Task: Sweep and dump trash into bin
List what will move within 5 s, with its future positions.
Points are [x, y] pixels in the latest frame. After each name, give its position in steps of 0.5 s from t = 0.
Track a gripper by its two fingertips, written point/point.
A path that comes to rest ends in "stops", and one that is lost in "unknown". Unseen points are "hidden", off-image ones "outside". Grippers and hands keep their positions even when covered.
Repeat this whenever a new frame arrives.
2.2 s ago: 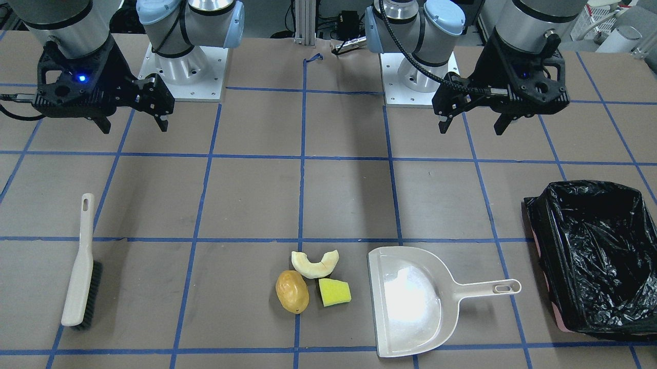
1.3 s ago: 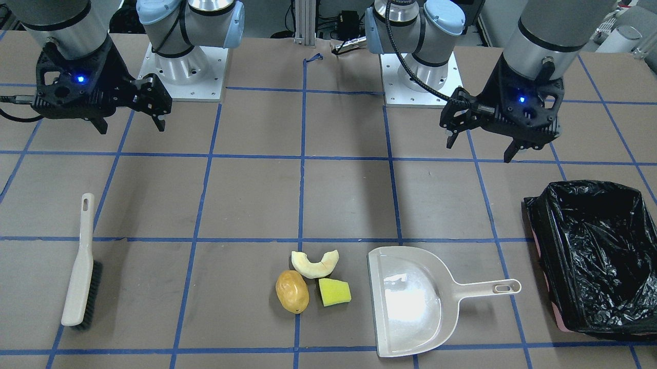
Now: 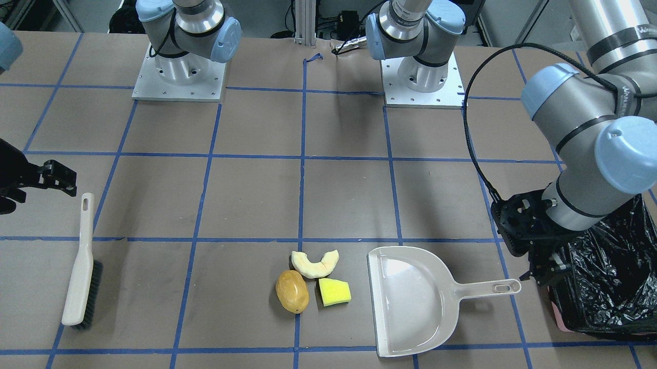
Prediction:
white brush with dark bristles: [81, 275] [81, 275] [81, 275] [81, 275] [81, 275] [81, 275] [80, 276] [80, 277] [122, 276] [164, 275] [206, 275]
robot's left gripper: [521, 277]/[500, 234] [506, 306]/[494, 264] [502, 318]/[492, 277] [498, 315]/[488, 275] [494, 311]/[487, 276] [491, 304]/[487, 284] [491, 300]/[488, 285] [488, 295]/[486, 281] [489, 295]/[486, 280] [487, 295]/[485, 280] [482, 295]/[479, 280]
robot's right gripper: [74, 194]/[27, 199] [94, 207]/[52, 214] [106, 214]/[68, 218] [109, 215]/[79, 218] [103, 216]/[81, 218] [101, 217]/[82, 218] [98, 218]/[86, 219] [97, 218]/[85, 218] [127, 222]/[115, 222] [180, 222]/[168, 222] [230, 219]/[219, 217]

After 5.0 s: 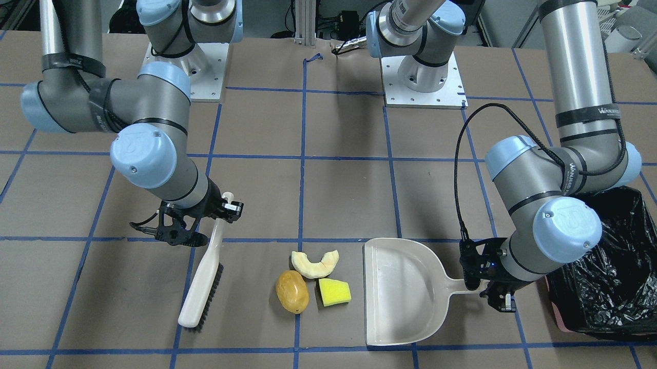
white brush with dark bristles: [206, 275] [244, 263] [271, 254] [292, 254] [312, 257] [336, 258] [361, 257] [387, 253] [375, 253] [352, 254] [333, 259]
orange-brown potato: [292, 291] [292, 291] [295, 291] [309, 297] [327, 305] [345, 313] [355, 318] stops
pale curved melon slice: [314, 265] [314, 265] [314, 265] [327, 270] [344, 276] [363, 282] [382, 283] [399, 277] stops
yellow sponge piece: [335, 292] [335, 292] [335, 292] [346, 296] [360, 302] [379, 308] [395, 313] [404, 314] [407, 312] stops
robot's right gripper: [231, 219]/[220, 217] [268, 206]/[257, 204] [290, 196]/[280, 195] [305, 191]/[295, 190] [329, 197]/[318, 195] [355, 203]/[344, 201] [377, 201]/[367, 199] [403, 196]/[392, 195] [413, 190]/[402, 189] [397, 183]/[385, 181] [348, 194]/[337, 193]

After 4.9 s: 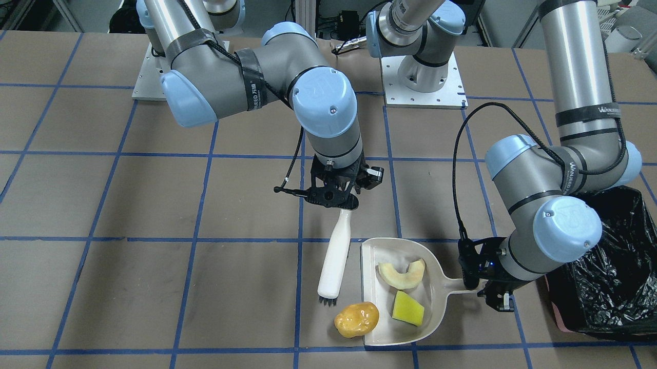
white brush with dark bristles: [335, 254] [328, 272] [321, 290] [314, 309] [331, 303] [349, 297] [360, 293] [358, 294] [336, 298] [268, 302] [199, 306]
orange-brown potato: [356, 320] [356, 320] [356, 320] [356, 320] [367, 320] [379, 321] [386, 320] stops
yellow sponge piece: [409, 309] [409, 309] [409, 309] [409, 309] [412, 307] [415, 306] [417, 305] stops
robot's right gripper: [358, 189]/[347, 188] [330, 212]/[319, 211] [319, 233]/[307, 233] [324, 242]/[312, 242] [337, 238]/[326, 238] [355, 233]/[344, 233] [370, 231]/[359, 231] [367, 232]/[356, 231] [355, 233]/[344, 233] [310, 228]/[298, 227] [227, 237]/[214, 236]

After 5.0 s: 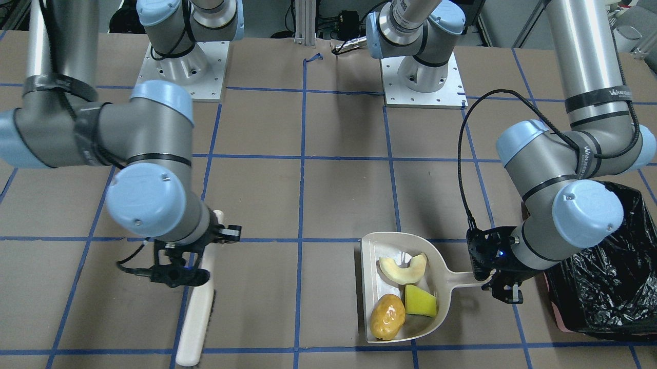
white brush with dark bristles: [198, 306] [156, 299] [114, 292] [79, 287] [71, 285] [71, 285] [72, 285] [74, 285] stops
white dustpan: [413, 285] [461, 262] [510, 240] [561, 218] [612, 201] [628, 198] [643, 195] [650, 194] stops
orange-brown potato: [388, 316] [442, 294] [497, 273] [554, 251] [614, 231] [624, 228] [634, 225] [635, 223] [630, 223] stops
pale curved melon slice: [403, 271] [449, 247] [494, 224] [541, 202] [595, 184] [611, 182] [627, 180] [634, 180] [630, 184] [625, 188] [625, 190]
yellow sponge piece: [420, 301] [470, 278] [521, 254] [574, 231] [630, 211] [641, 208] [651, 205] [655, 206] [653, 209] stops
robot's left gripper: [483, 288]/[480, 273] [518, 269]/[513, 254] [574, 240]/[567, 225] [649, 204]/[639, 189] outside outside outside outside outside outside outside
robot's right gripper: [226, 237]/[213, 236] [149, 229]/[136, 227] [121, 226]/[108, 225] [100, 224]/[88, 224] [94, 225]/[82, 225] [95, 226]/[83, 225] [94, 226]/[83, 225] [96, 226]/[84, 226] [98, 226]/[83, 226] [104, 226]/[68, 225] [78, 218]/[31, 216]

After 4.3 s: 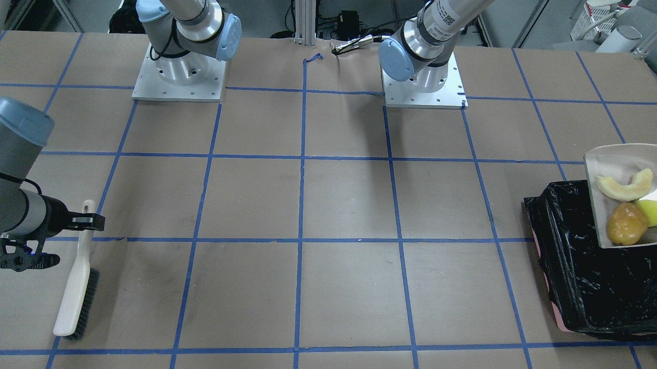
white dustpan: [651, 193] [652, 194] [654, 194] [653, 195] [650, 196] [650, 196] [620, 208] [578, 225] [537, 241] [494, 257] [450, 273]
orange-brown potato: [627, 223] [628, 225] [629, 226] [615, 229] [590, 235] [583, 249] [581, 253] [581, 253] [581, 253] hidden hidden
pale curved melon slice: [625, 188] [625, 190] [624, 192] [602, 199] [564, 211] hidden hidden hidden [567, 215] hidden hidden
yellow sponge piece: [650, 212] [652, 213] [655, 215] [647, 217] [627, 220] [583, 219] [572, 220] [574, 222] [575, 224] hidden hidden
robot's left gripper: outside outside outside outside outside outside outside outside [652, 250]/[647, 234] [570, 273]/[565, 257] [508, 287]/[506, 271]
robot's right gripper: [102, 226]/[75, 226] [95, 225]/[52, 224] [61, 195]/[9, 191] [83, 172]/[25, 171] [142, 176]/[87, 178] [155, 174]/[101, 178] [178, 168]/[125, 172] [196, 150]/[145, 155] [187, 152]/[135, 155] stops

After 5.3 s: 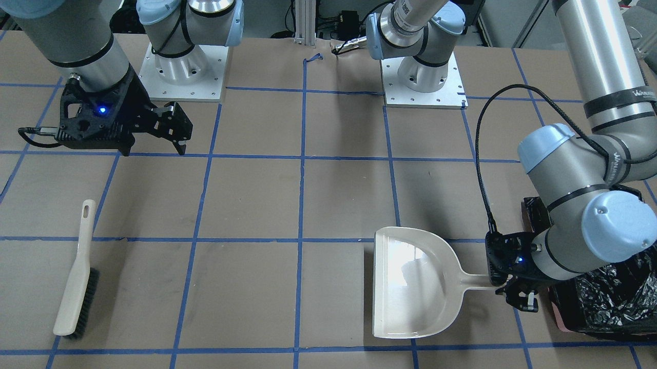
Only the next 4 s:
robot's left gripper: [498, 292]/[496, 276] [494, 298]/[493, 283] [493, 301]/[492, 286] [495, 305]/[492, 283] [507, 298]/[500, 267] [486, 259]/[470, 228] [482, 194]/[452, 171] [472, 144]/[436, 132] [471, 128]/[434, 123]

